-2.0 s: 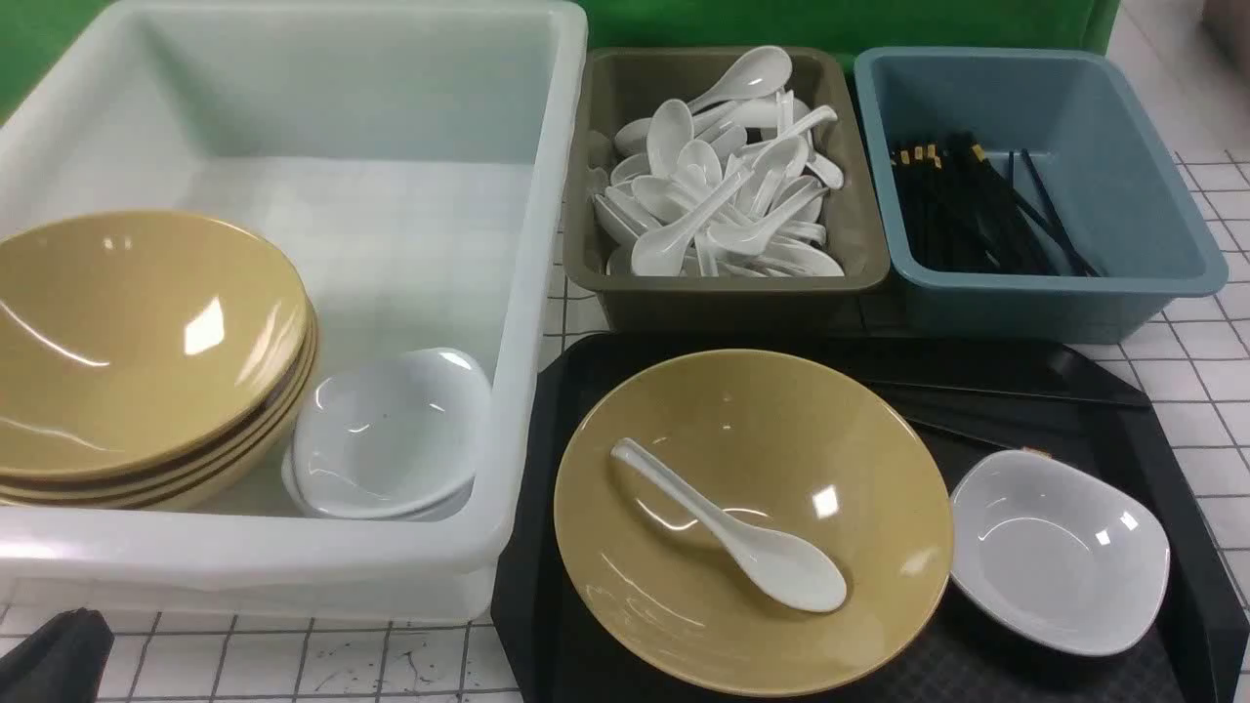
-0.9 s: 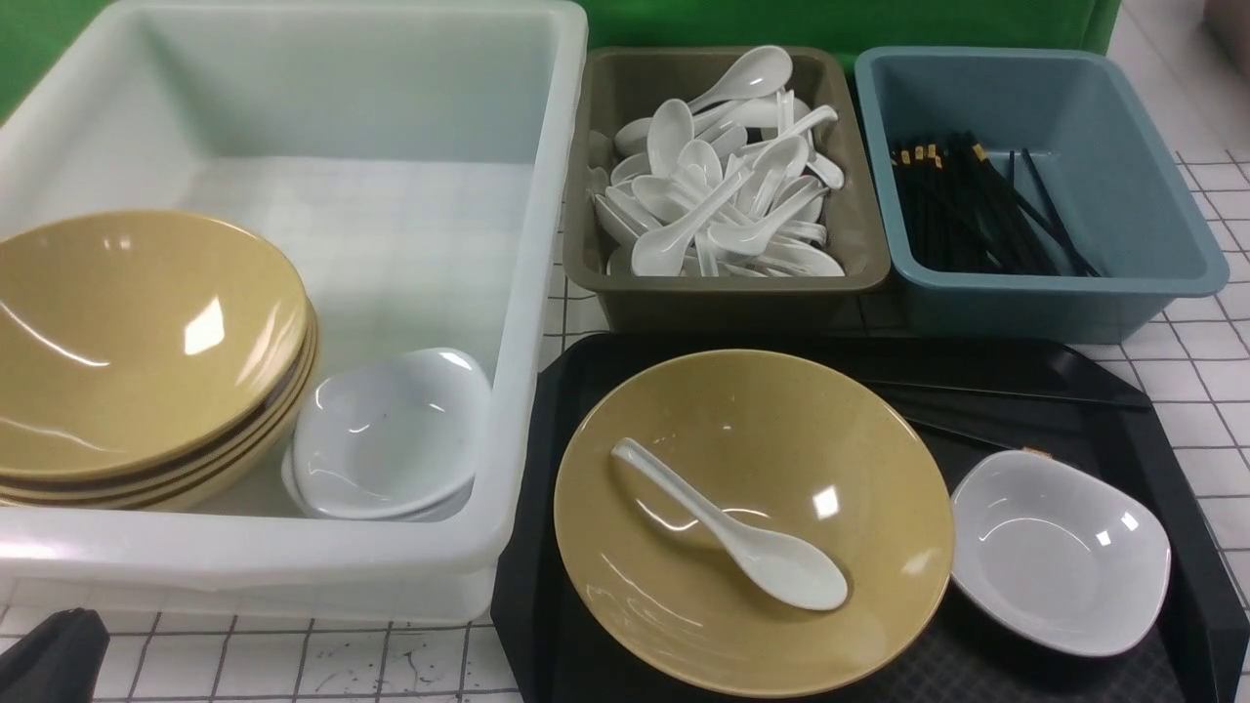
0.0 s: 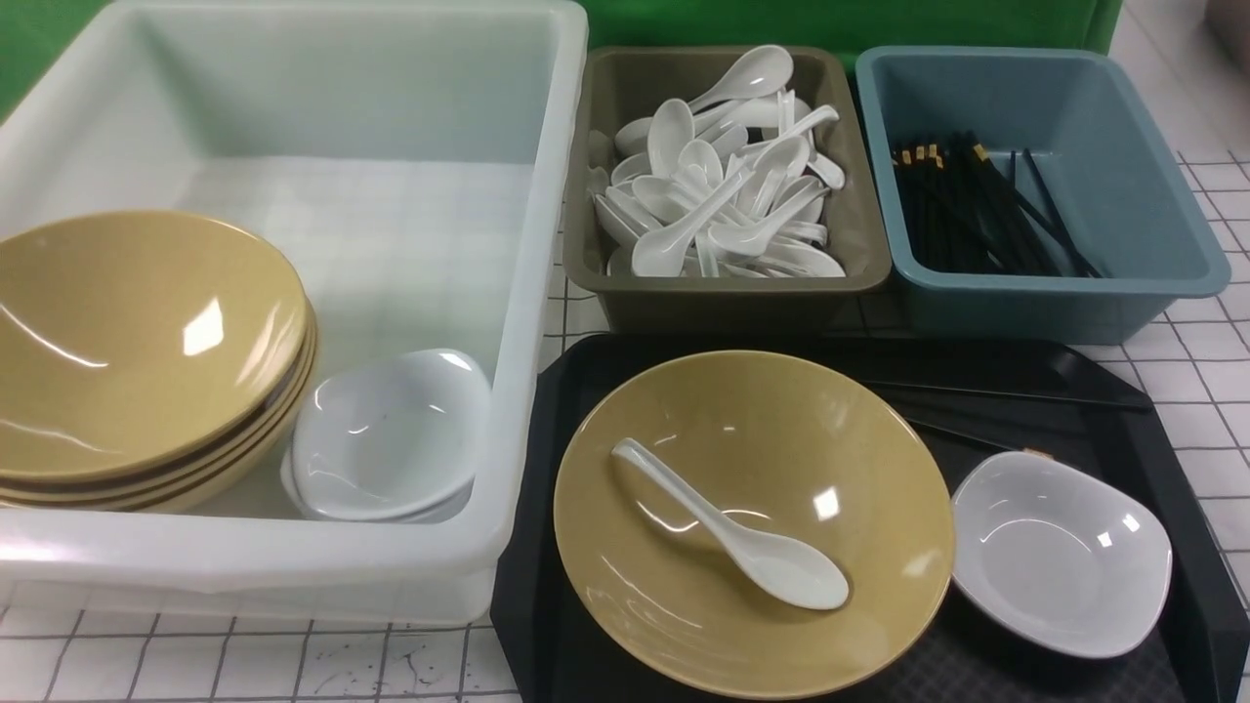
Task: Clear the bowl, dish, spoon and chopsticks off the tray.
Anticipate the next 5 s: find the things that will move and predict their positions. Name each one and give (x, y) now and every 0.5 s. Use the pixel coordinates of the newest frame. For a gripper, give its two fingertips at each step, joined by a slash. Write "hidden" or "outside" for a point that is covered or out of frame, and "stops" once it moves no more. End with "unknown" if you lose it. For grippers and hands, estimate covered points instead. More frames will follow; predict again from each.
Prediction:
white soup spoon: (742, 533) (742, 533) (742, 533) (744, 539) (808, 391) (730, 215) stops
large tan bowl: (754, 521) (754, 521) (754, 521) (754, 521) (754, 521) (754, 521) (754, 521) (768, 532) (580, 373) (167, 159) (130, 272)
robot's left gripper: outside (129, 153)/(131, 153) (649, 418)/(666, 447) (695, 465)/(681, 539) (754, 426)/(755, 433) (712, 192)/(729, 207) (647, 237)/(725, 289) (640, 443)/(670, 474) (636, 167)/(638, 169) outside outside
robot's right gripper: outside outside outside (1245, 655)/outside (1236, 625)/(1241, 620) (1185, 633)/(1190, 630) (1173, 618)/(1178, 615) (1173, 615)/(1179, 611) (1173, 616)/(1178, 612) (1172, 603)/(1178, 599) (1186, 598)/(1239, 580)

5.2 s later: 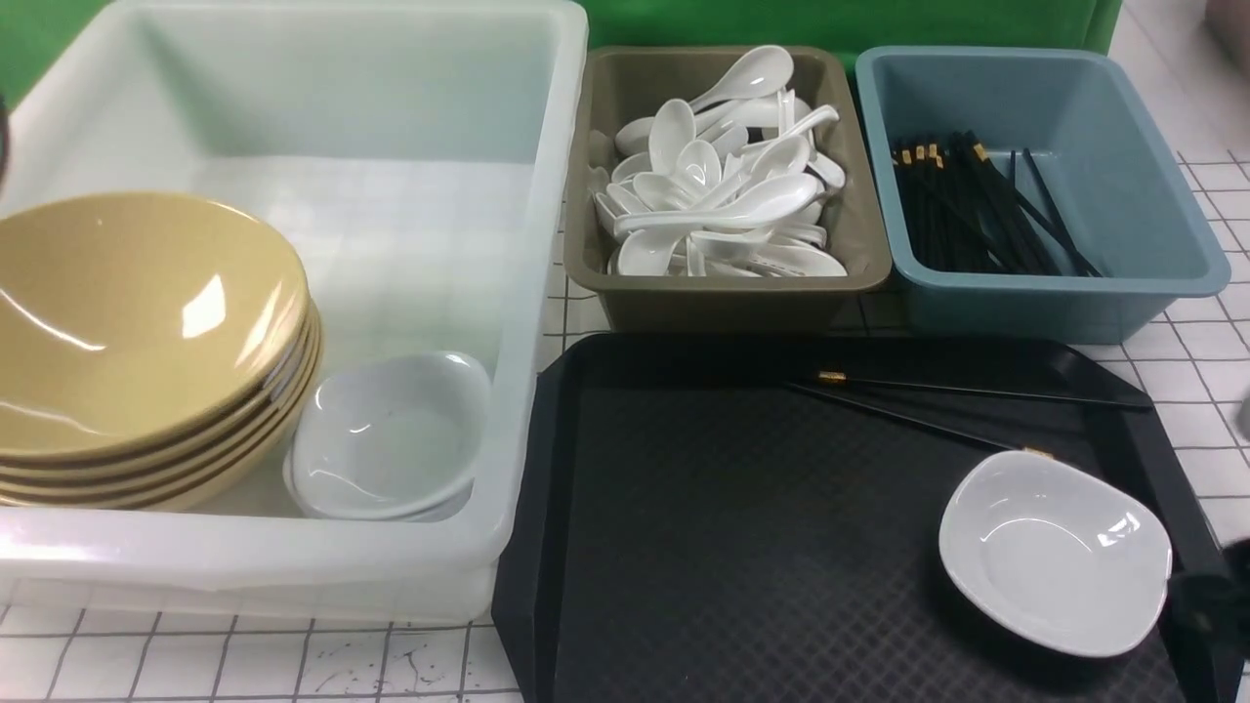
small white dish: (1060, 553) (1037, 545) (872, 433) (595, 314) (397, 388) (389, 432) stops
black chopstick with gold band: (982, 391) (982, 391) (982, 391) (982, 391) (982, 391) (982, 391) (982, 391) (982, 386) (979, 313) (993, 249) (1028, 209)
robot's left gripper: outside outside/(39, 138) outside outside outside outside (52, 455)/(90, 463) (49, 444)/(87, 452) (49, 444)/(87, 452) (48, 441)/(86, 449) (65, 462)/(101, 470)
robot's right gripper: (1182, 602)/outside (1073, 602)/(1151, 614) (1048, 478)/(1061, 478) (553, 231)/(566, 224) (455, 297)/(478, 288) (765, 342)/(785, 319) (998, 367)/(1003, 364) (970, 419)/(1008, 382) (970, 435)/(974, 428) (1012, 71)/(1024, 67) (1021, 251)/(1072, 225)

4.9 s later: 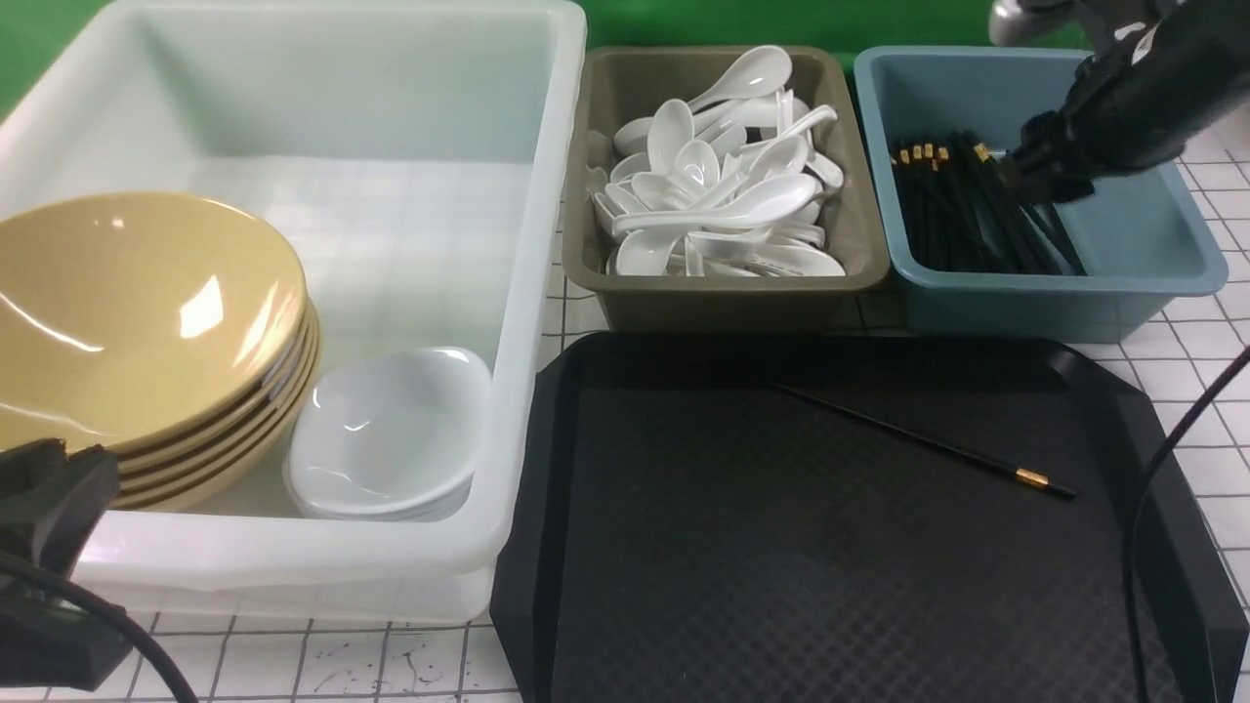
black chopstick with gold band: (924, 441) (924, 441) (882, 494) (927, 286) (1016, 213) (1045, 211) stops
robot's right gripper: (1017, 205)/(1072, 182) (960, 444)/(986, 416) (920, 537)/(925, 531) (974, 80)/(978, 77) (955, 209)/(981, 198) outside outside outside outside outside outside

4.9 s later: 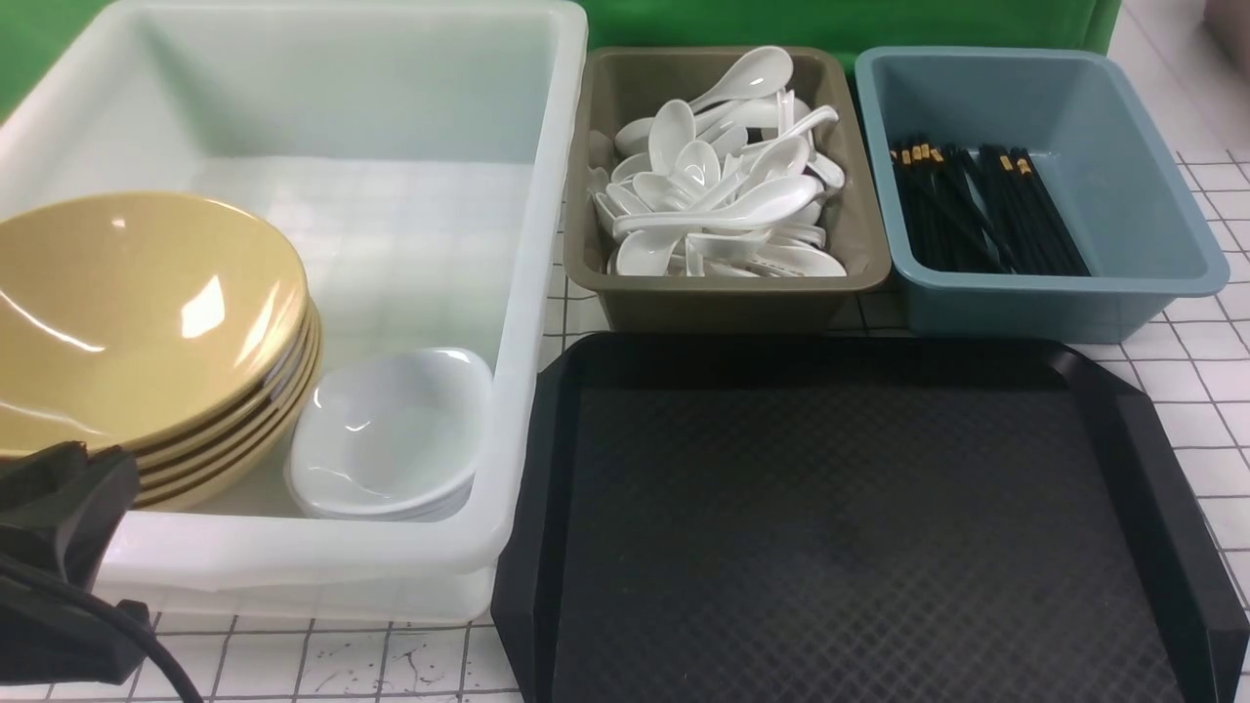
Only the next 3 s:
robot's left gripper: (87, 463)/(122, 470) (87, 463)/(122, 470) (45, 555)/(67, 557) (95, 634)/(95, 634) stops

